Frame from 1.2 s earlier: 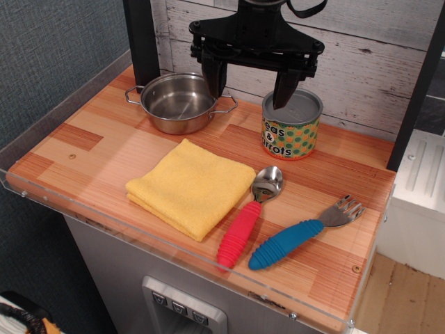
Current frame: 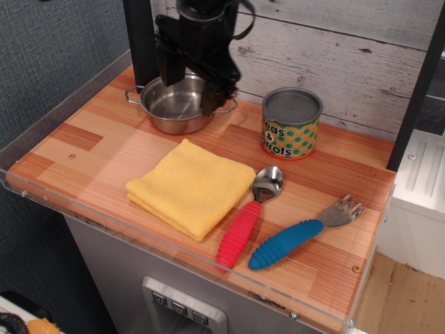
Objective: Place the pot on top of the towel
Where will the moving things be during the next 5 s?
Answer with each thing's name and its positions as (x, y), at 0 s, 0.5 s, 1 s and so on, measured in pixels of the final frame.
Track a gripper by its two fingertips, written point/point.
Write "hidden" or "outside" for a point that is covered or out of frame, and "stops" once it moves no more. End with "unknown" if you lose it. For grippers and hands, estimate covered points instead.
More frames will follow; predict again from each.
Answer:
small silver pot: (179, 103) (179, 103) (179, 103) (175, 99) (164, 90) (155, 86) (153, 98) (163, 130) (189, 157) (184, 166) (181, 171)
black robot gripper: (170, 85)/(208, 115) (176, 98)/(205, 126) (181, 111)/(203, 136) (181, 119)/(190, 131) (176, 113)/(182, 122) (173, 107)/(179, 116) (181, 119)/(189, 124) (196, 148)/(206, 153) (222, 175)/(233, 180) (216, 181)/(228, 187) (210, 186)/(226, 192)

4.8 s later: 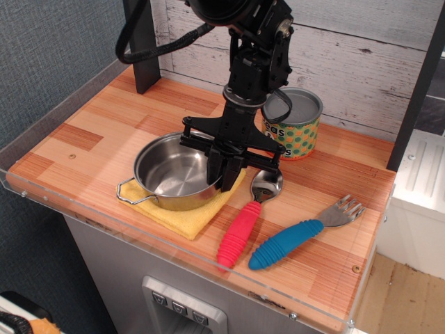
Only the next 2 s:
black robot gripper: (213, 185)/(225, 191) (206, 186)/(229, 193) (186, 154)/(239, 168) (154, 129)/(210, 135) (123, 104)/(181, 102)

